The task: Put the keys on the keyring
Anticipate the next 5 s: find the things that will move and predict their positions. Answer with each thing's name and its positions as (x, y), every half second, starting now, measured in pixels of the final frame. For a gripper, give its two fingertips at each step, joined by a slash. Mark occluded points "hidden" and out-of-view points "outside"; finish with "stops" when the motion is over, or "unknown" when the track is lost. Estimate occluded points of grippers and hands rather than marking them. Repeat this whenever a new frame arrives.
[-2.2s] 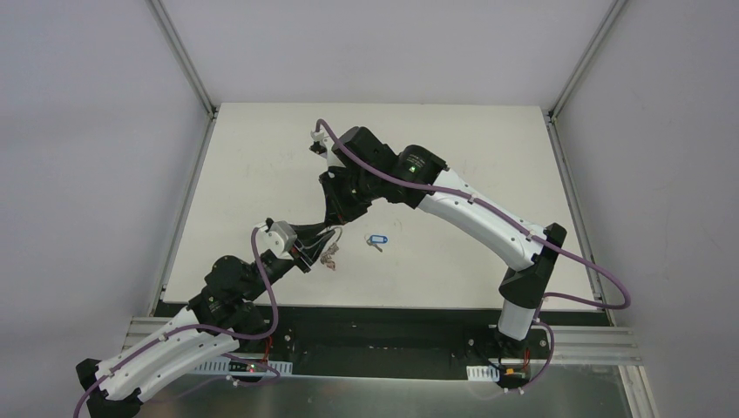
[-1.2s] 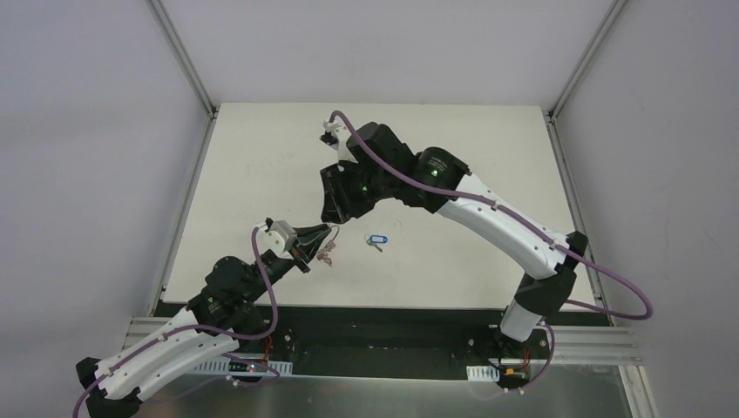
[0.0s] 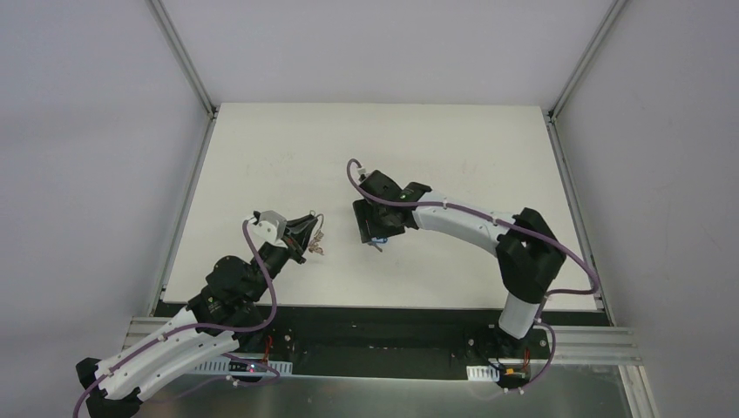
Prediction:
key with blue tag: (376, 241) (376, 241) (376, 241) (376, 241) (376, 241) (377, 242) (376, 246) (369, 250) (367, 246) (354, 238) (334, 236)
robot's right gripper: (364, 239)/(384, 234) (355, 230)/(373, 221) (356, 241)/(371, 233) (355, 241)/(369, 233) (356, 239)/(368, 232) (357, 240)/(367, 234) (362, 241)/(368, 238) (367, 241)/(367, 241) (366, 235)/(366, 235) (356, 226)/(356, 226) (331, 223)/(331, 223)

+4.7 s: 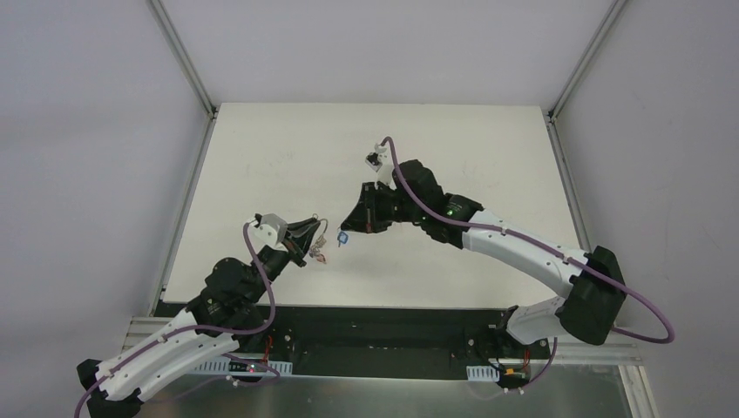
key with blue tag: (343, 238) (330, 235) (333, 235) (328, 236) (328, 237) (325, 240) (331, 240) (341, 237) (375, 238) (402, 245) hidden
robot's right gripper: (342, 226)/(342, 226) (332, 222)/(332, 222) (337, 222)/(337, 222) (332, 224)/(332, 224) (330, 223)/(330, 223) (328, 229)/(328, 229) (328, 228)/(328, 228) (333, 226)/(333, 226) (377, 227)/(377, 227) (408, 229)/(408, 229) (391, 239)/(391, 239)

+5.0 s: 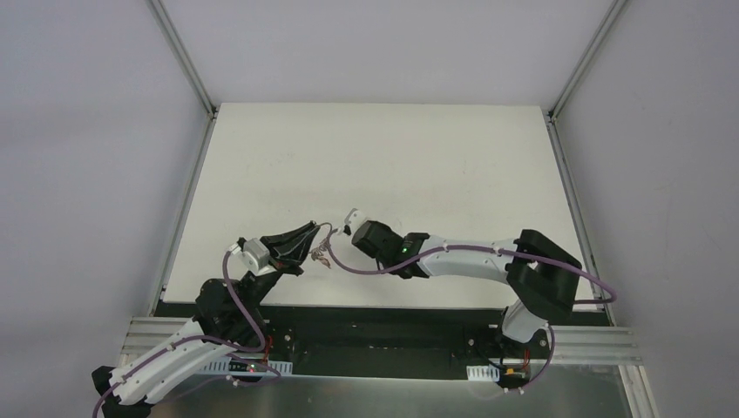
key with blue tag: hidden (386, 262) (386, 262) (386, 262) (386, 262) (387, 261) (405, 230) (391, 271) (376, 268) (349, 273) (346, 271)
wire keyring with keys: (321, 242) (320, 242) (319, 242) (317, 242) (317, 242) (319, 243) (320, 244) (319, 244) (322, 245) (332, 256) (333, 261)
robot's left gripper: (315, 222)/(317, 223) (313, 222)/(314, 223) (314, 223)/(315, 224) (314, 223)/(315, 224) (315, 223)/(316, 224) (315, 223)/(316, 224) (315, 223)/(316, 224) (316, 223)/(318, 224) (318, 224)/(319, 225) (330, 238)/(331, 240) (336, 249)/(337, 251)
robot's right gripper: (390, 241)/(390, 241) (395, 251)/(410, 241) (394, 258)/(405, 261) (394, 267)/(401, 271) (395, 259)/(398, 262) (396, 258)/(396, 258) (415, 214)/(415, 214) (402, 262)/(402, 262) (379, 257)/(379, 257) (350, 264)/(350, 264) (335, 265)/(335, 265)

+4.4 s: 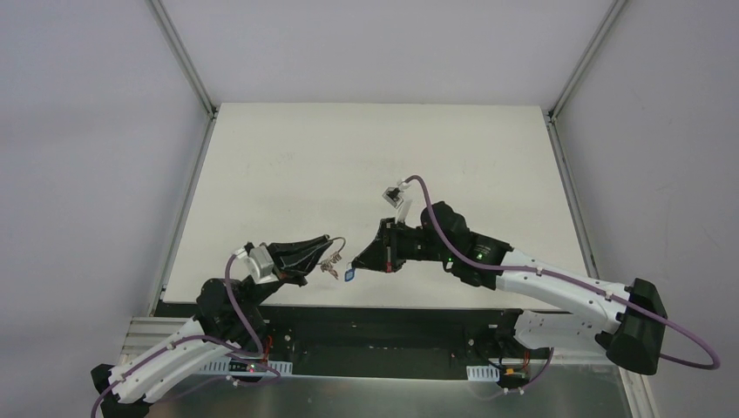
key with blue tag: (350, 274) (347, 271) (344, 268) (341, 266) (340, 264) (339, 262) (339, 259) (346, 256) (389, 256) (402, 264) (403, 269)
robot's left gripper: (329, 236)/(330, 238) (336, 249)/(336, 251) (335, 250)/(336, 251) (335, 250)/(336, 252) (335, 249)/(335, 251) (334, 244)/(335, 246) (335, 240)/(336, 241) (334, 237)/(335, 238) (326, 227)/(327, 228) stops
robot's right gripper: (352, 263)/(352, 263) (336, 266)/(336, 266) (336, 261)/(336, 261) (338, 255)/(338, 255) (337, 253)/(337, 253) (337, 249)/(337, 249) (338, 248)/(338, 248) (341, 245)/(341, 245) (384, 245)/(384, 245) (395, 261)/(413, 257) (401, 254)/(417, 253)

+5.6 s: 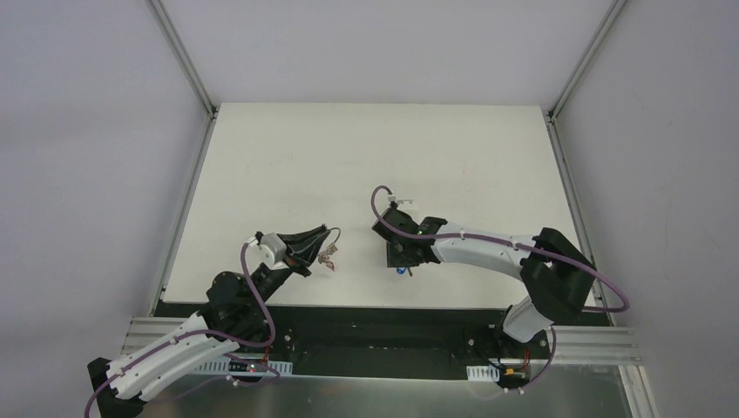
key with blue tag: (403, 269) (403, 269) hidden hidden hidden hidden (366, 270) (355, 265) (352, 261) stops
wire keyring with keys: (328, 246) (328, 246) (328, 246) (328, 246) (331, 249) (334, 253) (337, 254) (339, 253) (340, 258) (342, 262) (343, 264)
robot's left gripper: (326, 226)/(327, 227) (326, 227)/(327, 228) (326, 227)/(327, 228) (326, 227)/(327, 228) (326, 227)/(327, 228) (326, 229)/(327, 230) (336, 236)/(337, 237) (342, 237)/(343, 238) (344, 239)/(345, 241) (347, 245)/(348, 246) (348, 246)/(348, 247)
robot's right gripper: (392, 262)/(401, 261) (395, 256)/(403, 256) (393, 254)/(398, 254) (394, 258)/(394, 258) (395, 264)/(395, 264) (384, 261)/(384, 261) (363, 258)/(363, 258) (353, 258)/(353, 258) (346, 257)/(346, 257) stops

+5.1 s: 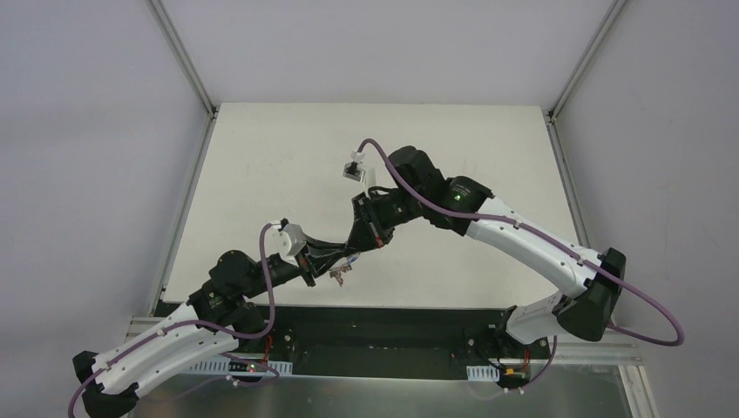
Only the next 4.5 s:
key with blue tag: (352, 256) (351, 257) (351, 257) (351, 257) (373, 303) (389, 315) (389, 315) hidden hidden hidden
wire keyring with keys: (343, 264) (345, 264) (344, 265) (344, 266) (344, 265) (342, 261) (337, 253) stops
robot's left gripper: (348, 246)/(349, 248) (348, 247)/(349, 249) (348, 248)/(348, 249) (348, 249)/(348, 250) (348, 250)/(349, 251) (343, 243)/(344, 244) (337, 234)/(338, 235) (331, 230)/(332, 231) stops
robot's right gripper: (345, 253)/(345, 253) (344, 253)/(344, 253) (344, 254)/(344, 254) (344, 250)/(344, 250) (348, 235)/(348, 235) (367, 252)/(376, 248) (373, 307)/(389, 304) (377, 312)/(389, 311) (376, 312)/(384, 312) (379, 318)/(379, 318)

